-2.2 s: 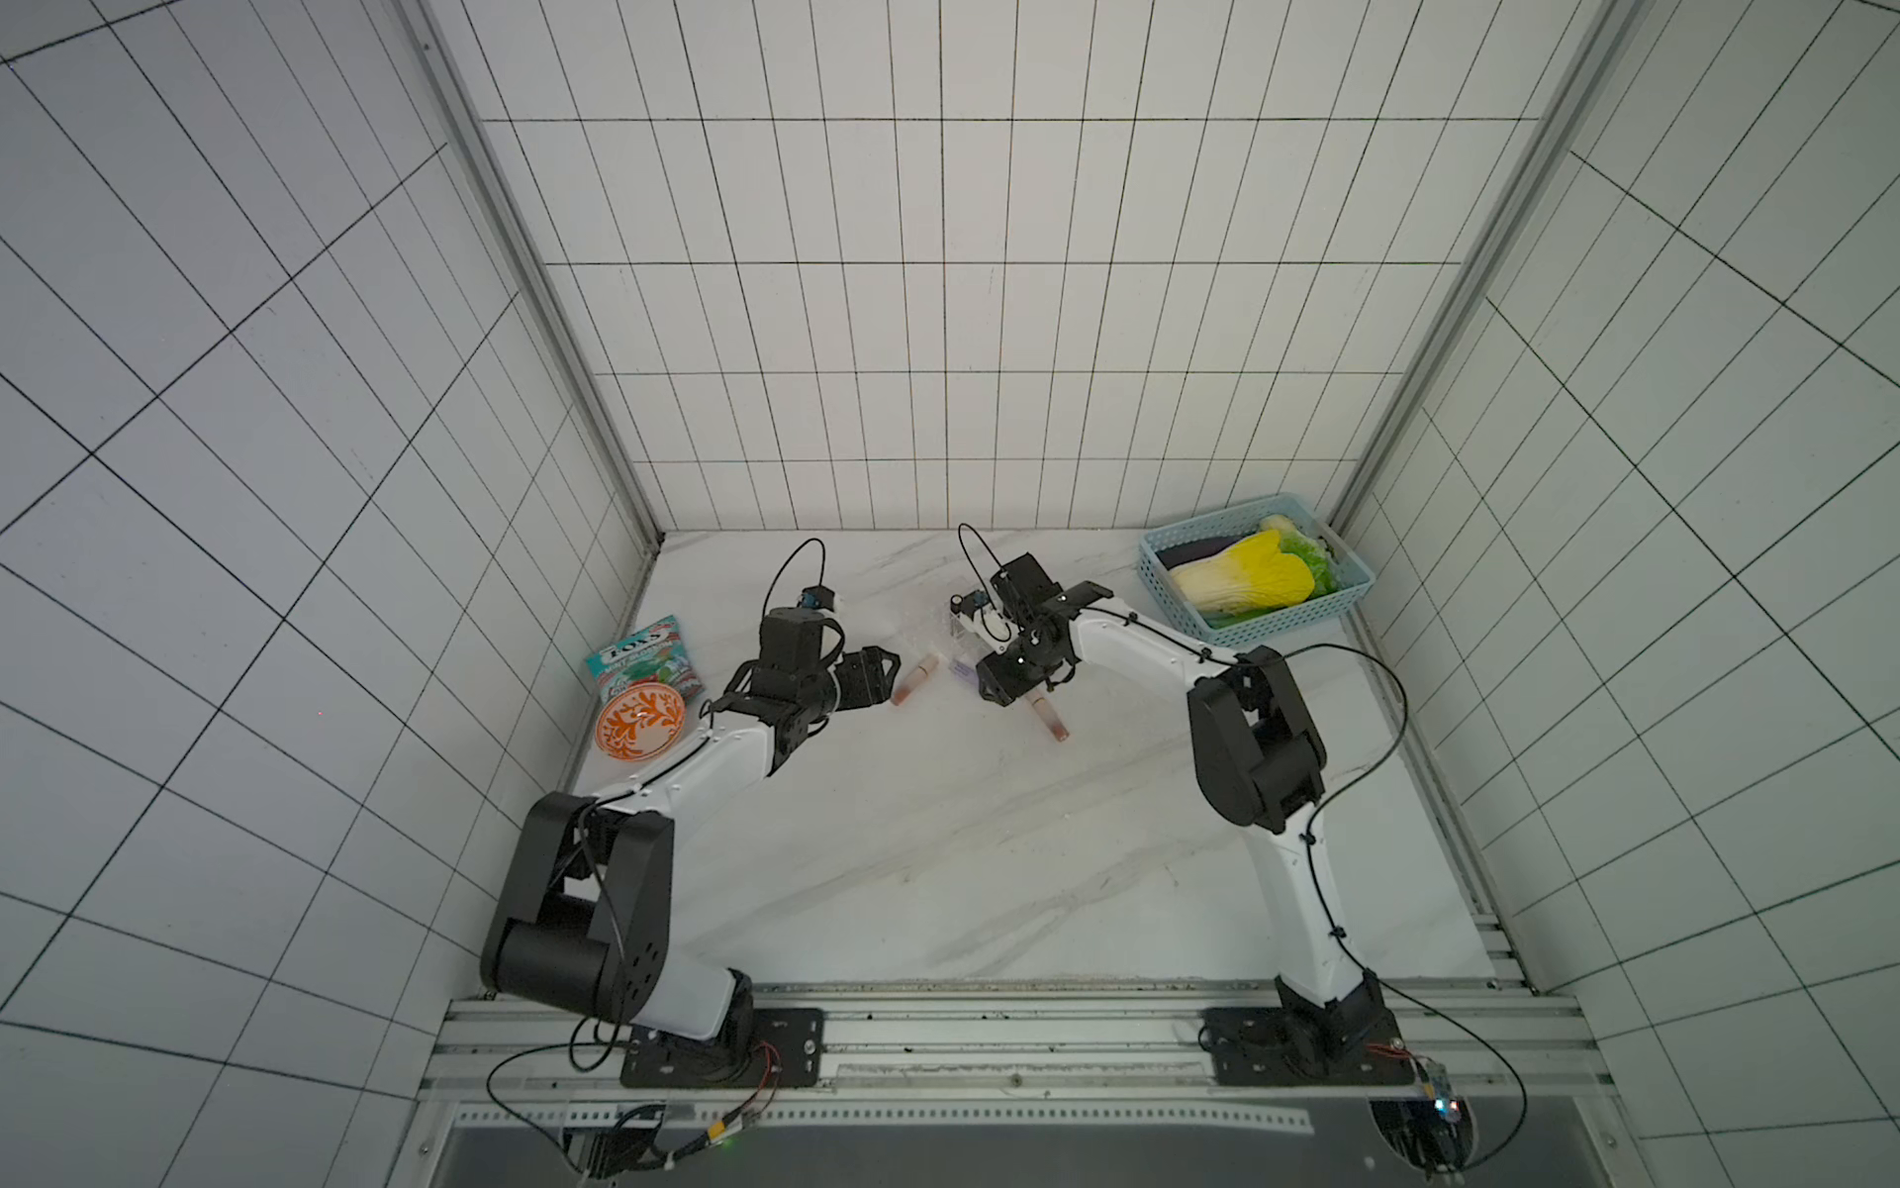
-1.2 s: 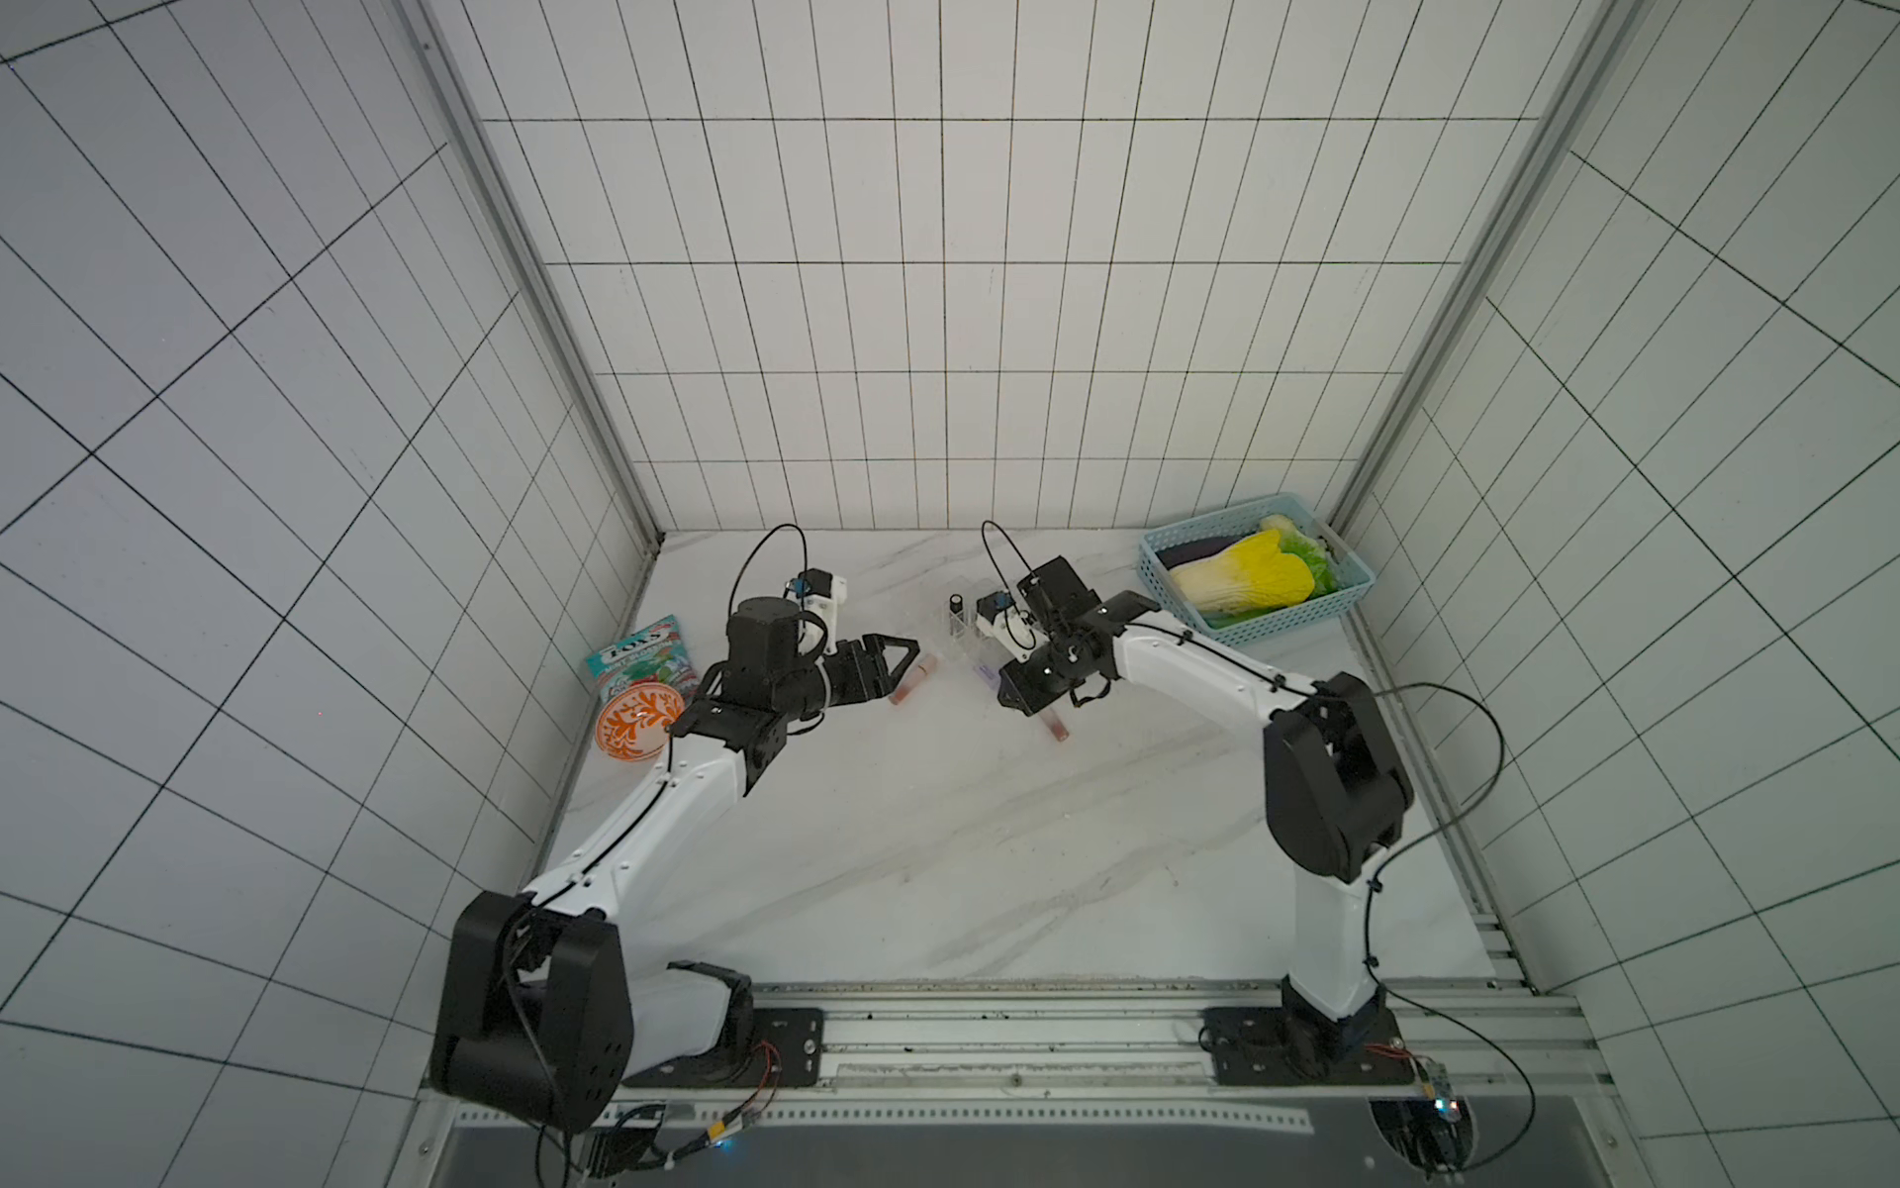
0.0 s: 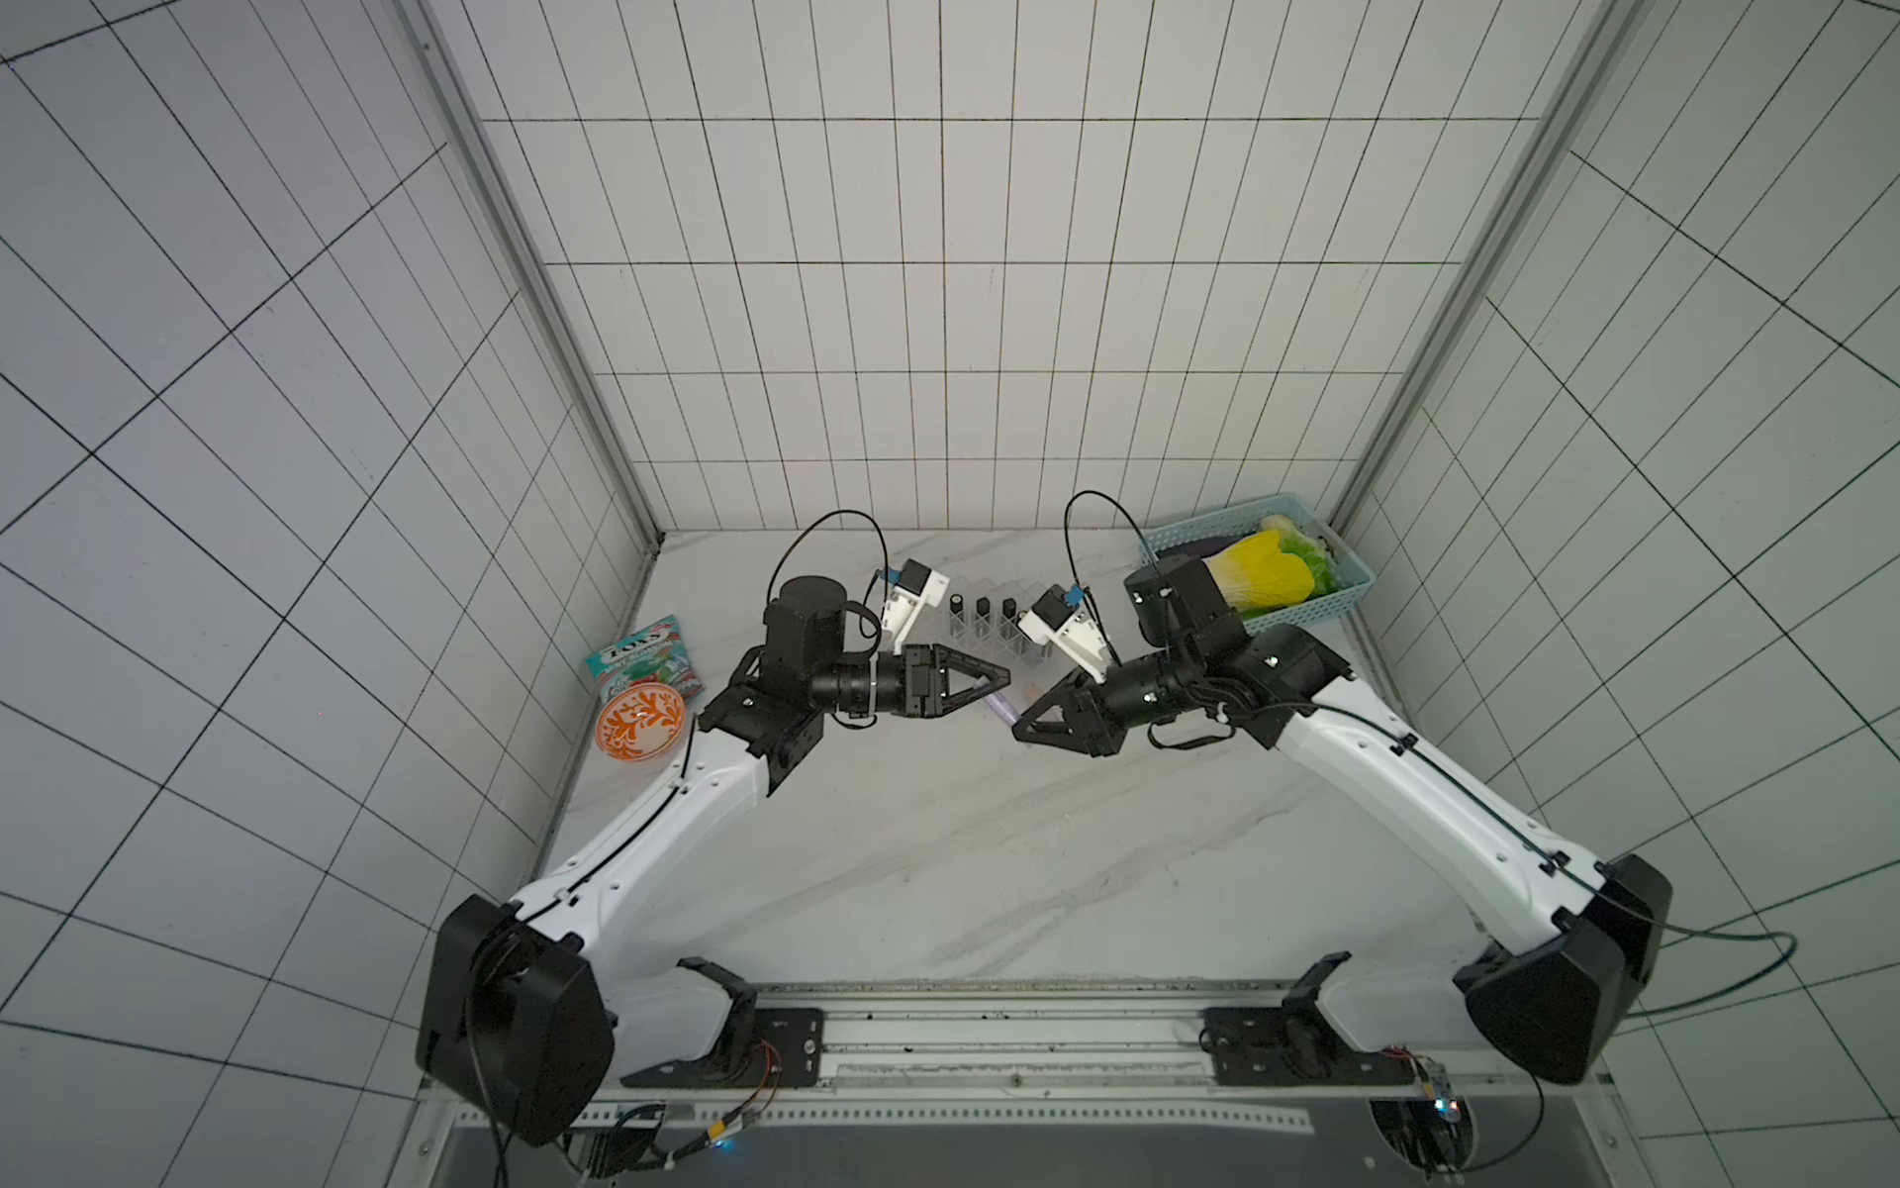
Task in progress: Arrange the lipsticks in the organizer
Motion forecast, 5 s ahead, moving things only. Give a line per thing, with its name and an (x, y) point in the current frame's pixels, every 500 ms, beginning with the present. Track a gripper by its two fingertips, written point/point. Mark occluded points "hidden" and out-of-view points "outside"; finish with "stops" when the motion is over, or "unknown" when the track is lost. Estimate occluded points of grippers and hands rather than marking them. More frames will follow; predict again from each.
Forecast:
lavender lipstick tube: (1001, 707) (1002, 713) (998, 653) (984, 583) (973, 561) (973, 558) (974, 560) (968, 570) (958, 585) (1005, 602) (1023, 616)
robot's left gripper: (993, 681)/(1006, 680) (998, 699)/(1003, 699) (978, 637)/(982, 637) (954, 568)/(957, 570) (933, 550)/(937, 553) (932, 549)/(936, 551) (933, 550)/(937, 552) (930, 551)/(934, 554) (929, 559)/(961, 578) (821, 607)/(888, 608) (821, 633)/(888, 628)
robot's right gripper: (1014, 734)/(1018, 728) (1017, 742)/(1022, 736) (1028, 687)/(1069, 660) (1018, 547)/(1029, 545) (999, 539)/(996, 540) (985, 547)/(980, 549) (964, 564)/(961, 567) (969, 557)/(969, 558) (971, 567)/(973, 566) (1034, 554)/(1046, 552) (1027, 604)/(1038, 601)

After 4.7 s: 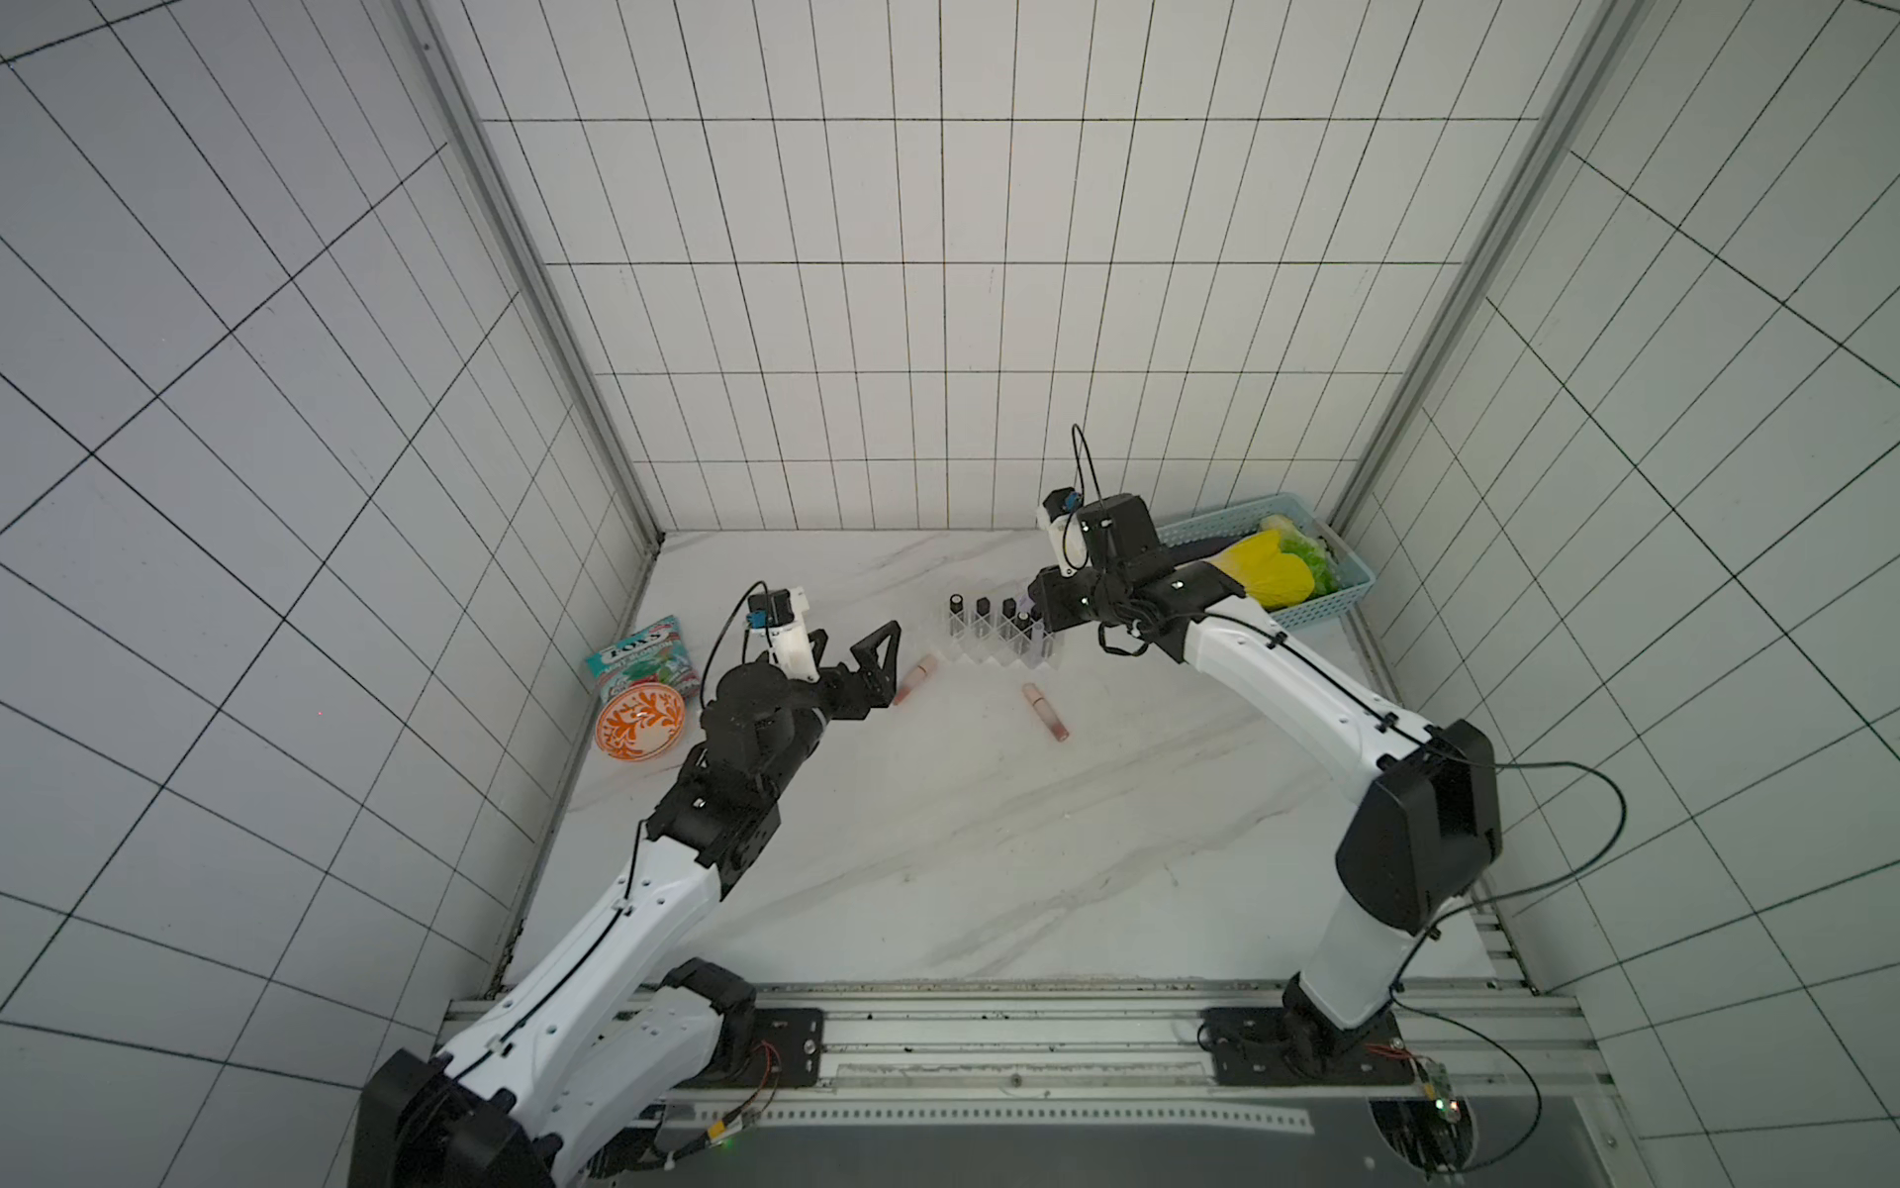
lavender lipstick tube: (1030, 609) (1017, 622) (1010, 632) stops
robot's left gripper: (824, 633)/(891, 629) (821, 634)/(887, 630) (825, 643)/(890, 638) (827, 640)/(893, 636) (834, 642)/(898, 639) (861, 638)/(920, 639) (880, 644)/(935, 645) (908, 656)/(956, 654) (965, 688)/(987, 679) (1009, 711)/(1022, 709) (1002, 688)/(1007, 688)
robot's right gripper: (1034, 589)/(1046, 586) (1021, 601)/(1032, 598) (1011, 614)/(1022, 610) (999, 624)/(1024, 615) (1034, 667)/(1075, 648) (1043, 755)/(1081, 737) (1043, 740)/(1060, 731) (1054, 718)/(1065, 713) (1044, 749)/(1052, 742) (1030, 763)/(1036, 756) (1019, 746)/(1053, 715)

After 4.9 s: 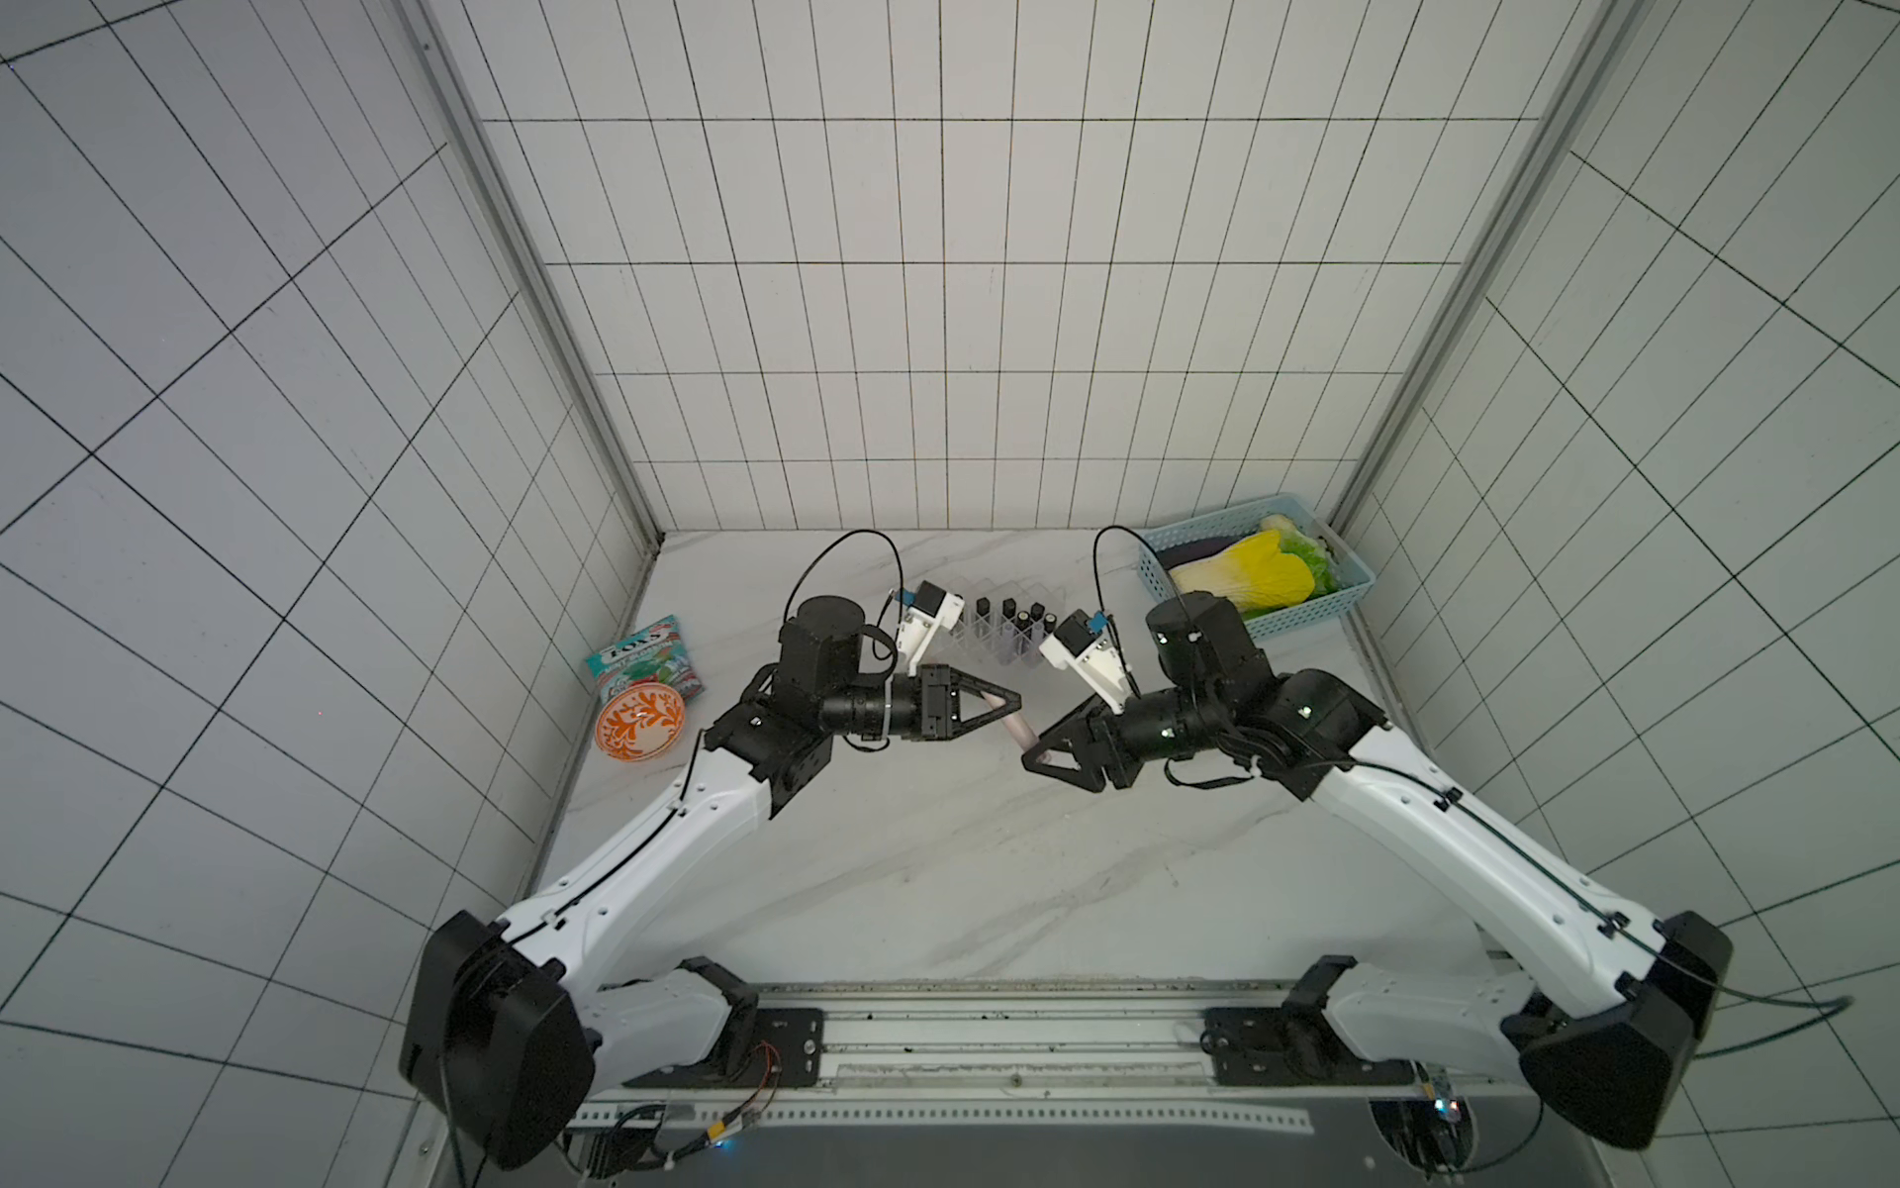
pink lipstick tube: (1018, 728) (1012, 627) (977, 597) (968, 590) (1008, 575) (1062, 572) (1015, 606) (985, 625) stops
robot's left gripper: (1010, 704)/(1014, 703) (992, 606)/(996, 609) (954, 575)/(958, 580) (949, 571)/(952, 577) (943, 588)/(983, 620) (811, 617)/(880, 611) (818, 646)/(879, 632) (823, 652)/(884, 639) (824, 655)/(885, 643) stops
robot's right gripper: (1023, 762)/(1041, 743) (1021, 619)/(1051, 597) (1002, 588)/(1008, 579) (994, 584)/(997, 579) (1030, 582)/(1037, 580) (1065, 570)/(1080, 568) (1008, 593)/(1021, 589) (989, 606)/(1000, 602) (992, 592)/(1004, 588) (992, 600)/(1016, 590) (1010, 588)/(1044, 575)

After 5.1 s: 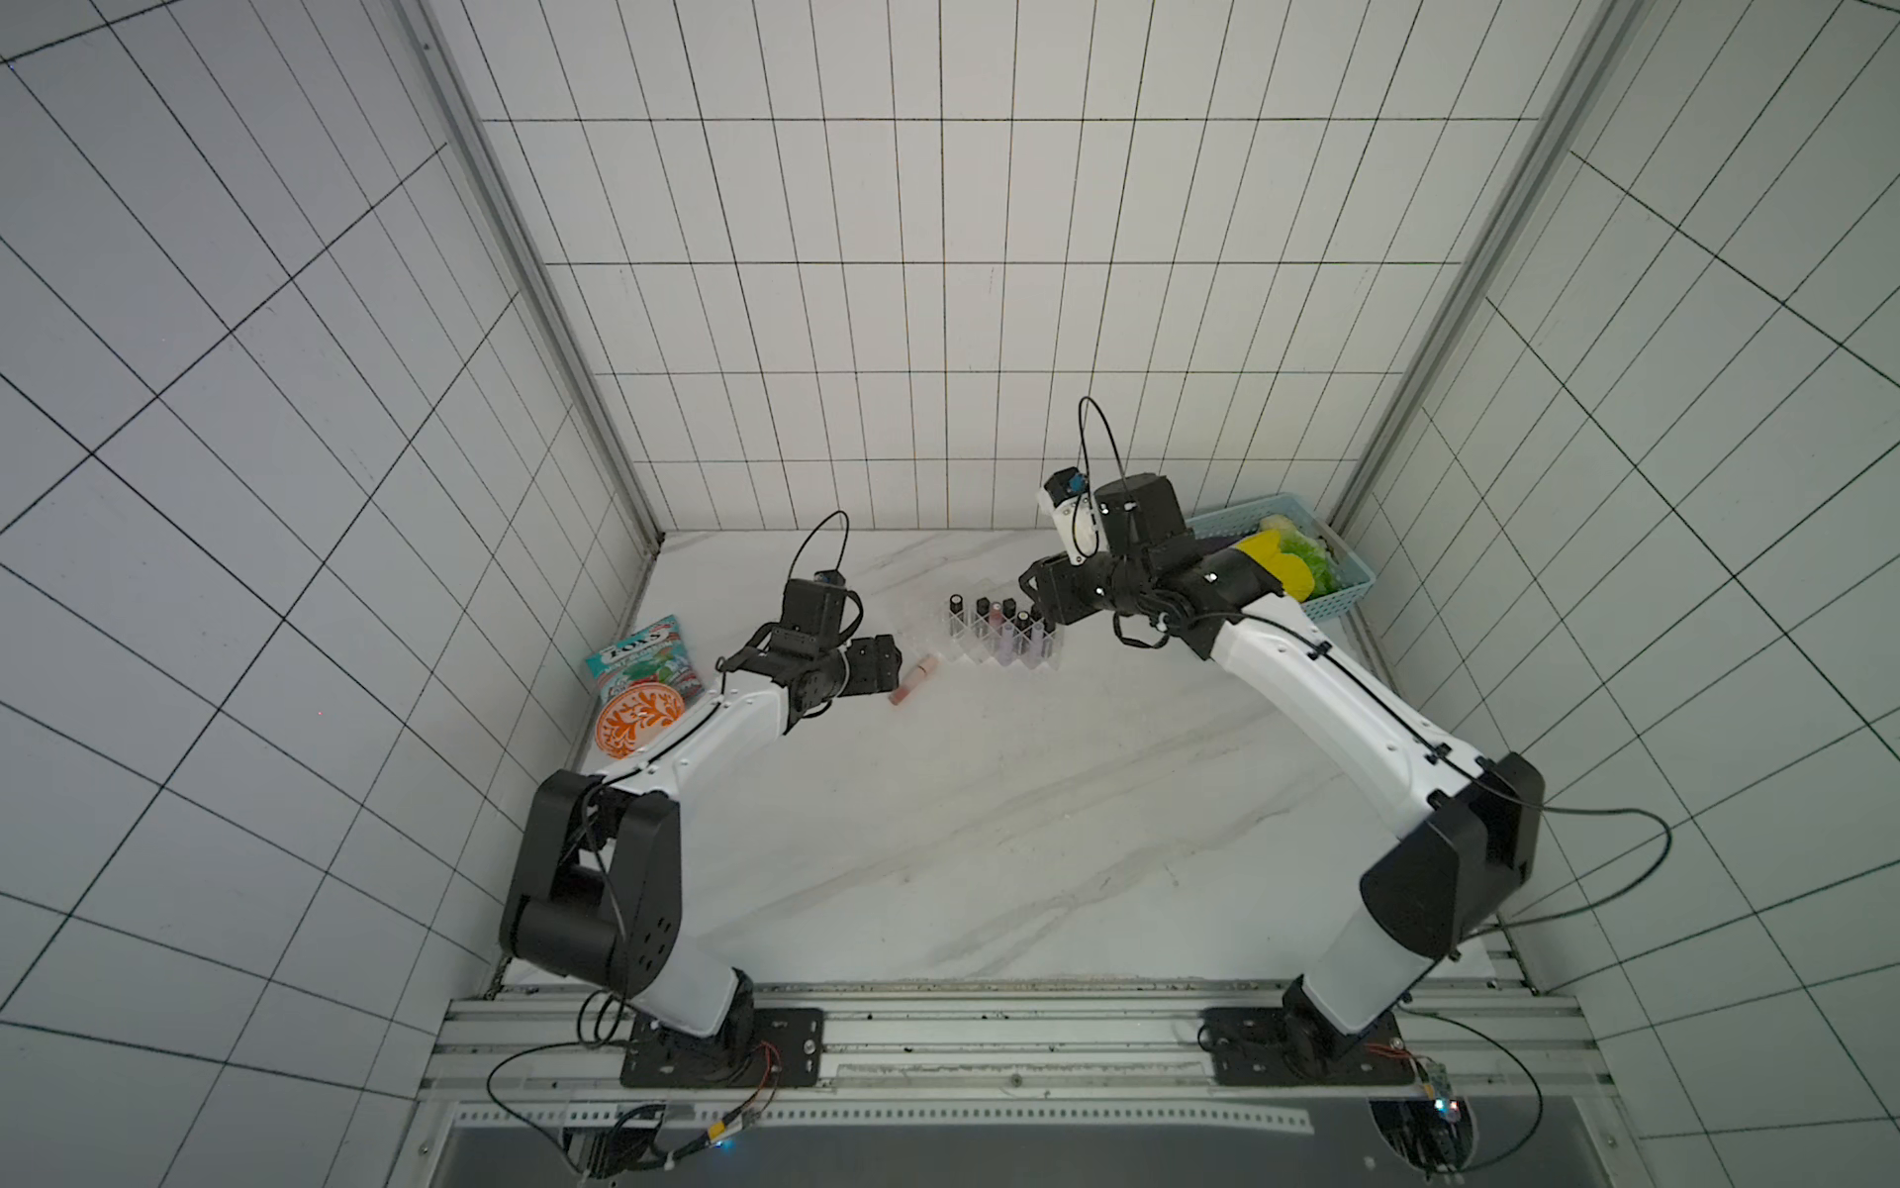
pink lipstick tube: (914, 680) (918, 682) hidden (959, 680) (959, 680) (959, 680) (965, 689) (971, 695) (975, 700) (980, 704) (977, 648)
robot's left gripper: (835, 668)/(896, 661) (882, 675)/(938, 675) (932, 706)/(984, 706) (889, 661)/(939, 652) (818, 646)/(869, 630) (815, 636)/(865, 621) (821, 630)/(868, 614) (896, 651)/(922, 638) (969, 664)/(984, 667) (985, 682)/(990, 684) (959, 603)/(964, 604)
robot's right gripper: (1022, 583)/(1057, 569) (1047, 661)/(1080, 648) (1052, 675)/(1085, 662) (1040, 686)/(1075, 674) (973, 700)/(1006, 685) (951, 694)/(976, 679) (960, 701)/(969, 696) (1002, 702)/(1011, 696) (997, 734)/(1003, 727) (997, 741)/(1002, 734) (1010, 670)/(1047, 642)

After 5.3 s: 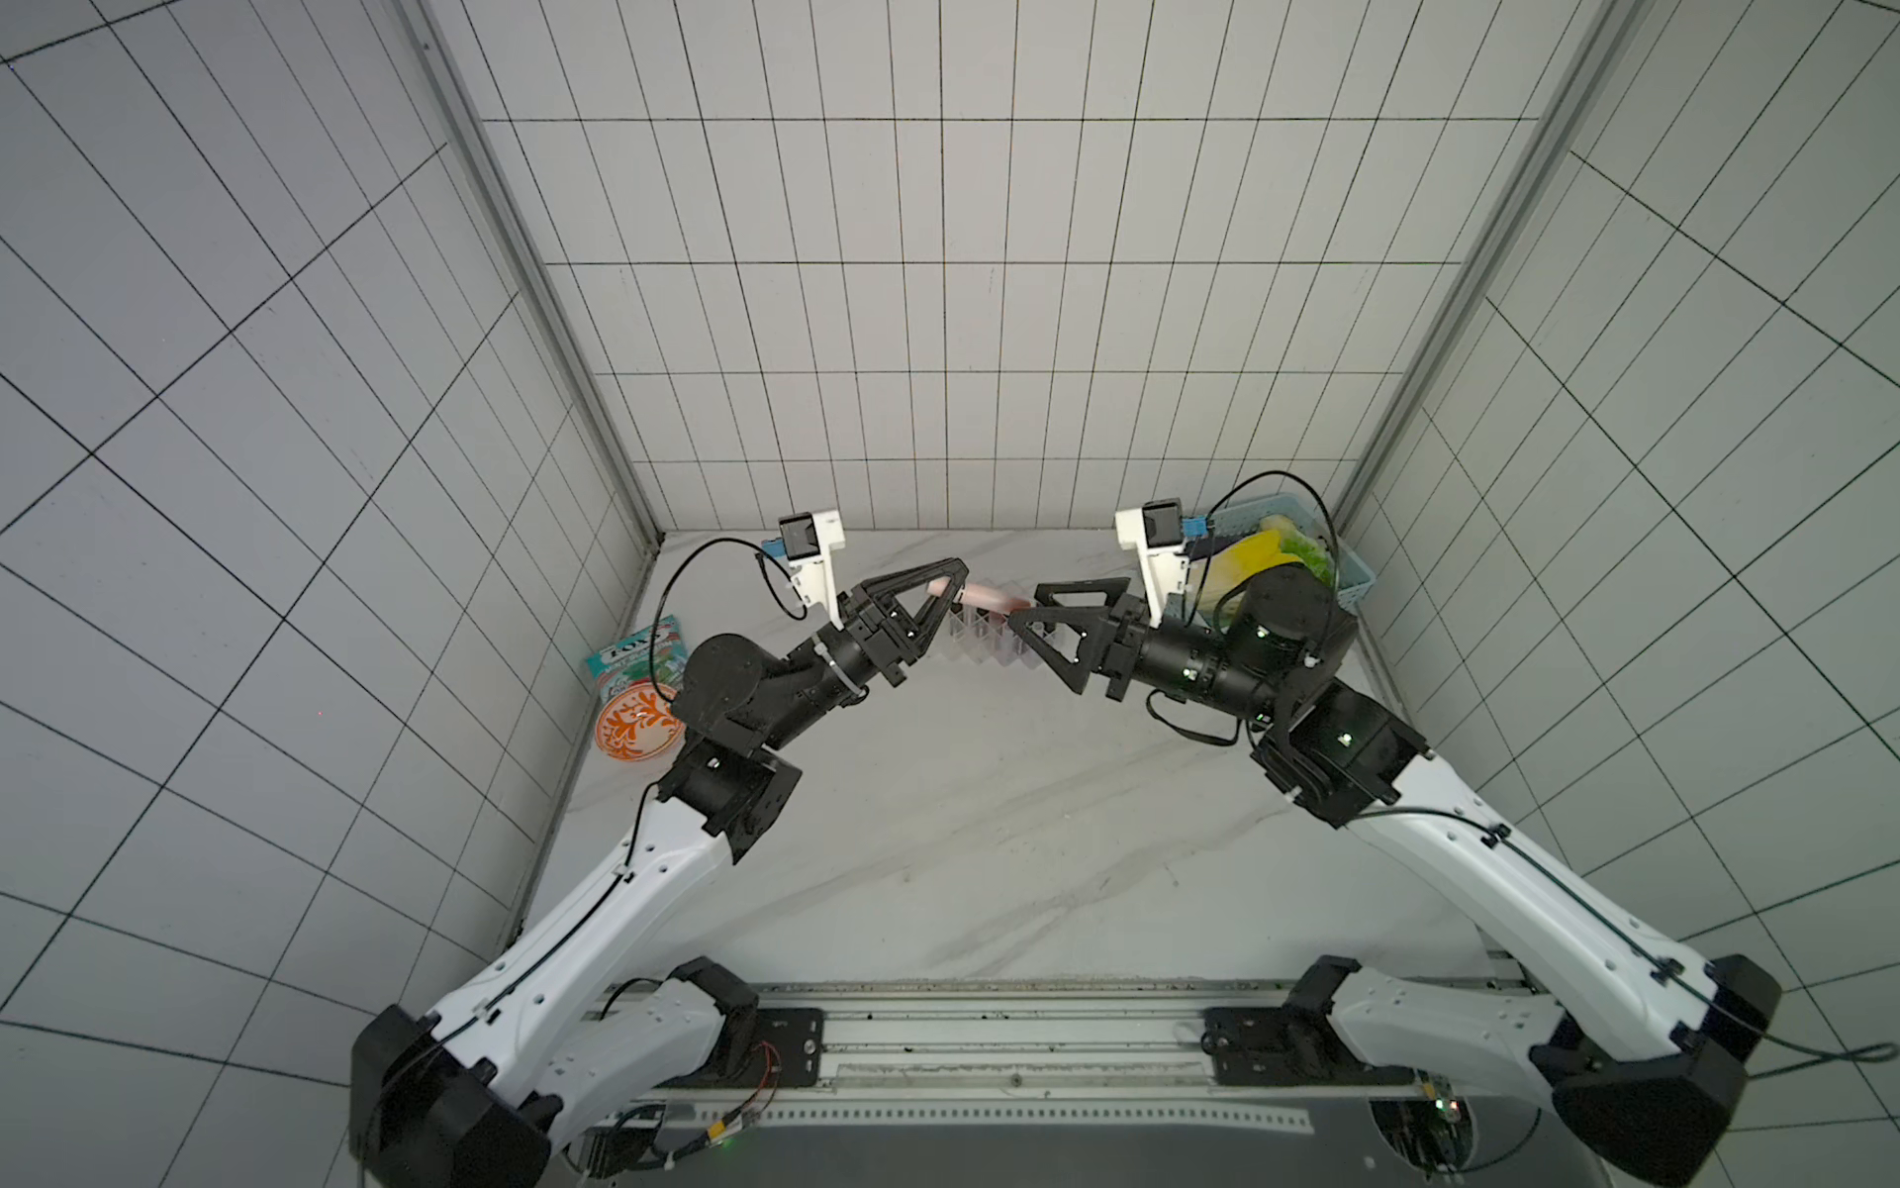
pink lipstick tube: (974, 594) (983, 588) (990, 593) (1003, 593) (1017, 585) (1000, 621) (991, 630) stops
robot's left gripper: (955, 564)/(959, 567) (950, 556)/(954, 560) (952, 555)/(955, 560) (918, 565)/(963, 586) (757, 617)/(835, 600) (714, 647)/(793, 624) (707, 646)/(785, 624) (710, 646)/(788, 625) (687, 672)/(764, 646) (691, 708)/(760, 684) (724, 676)/(794, 665)
robot's right gripper: (1009, 616)/(1034, 594) (1007, 579)/(1010, 570) (999, 573)/(1000, 570) (1010, 584)/(1016, 581) (1007, 569)/(1020, 568) (998, 607)/(1011, 603) (989, 605)/(1001, 601) (981, 600)/(993, 596) (978, 608)/(1018, 593) (1201, 646)/(1278, 645) (1241, 695)/(1314, 706)

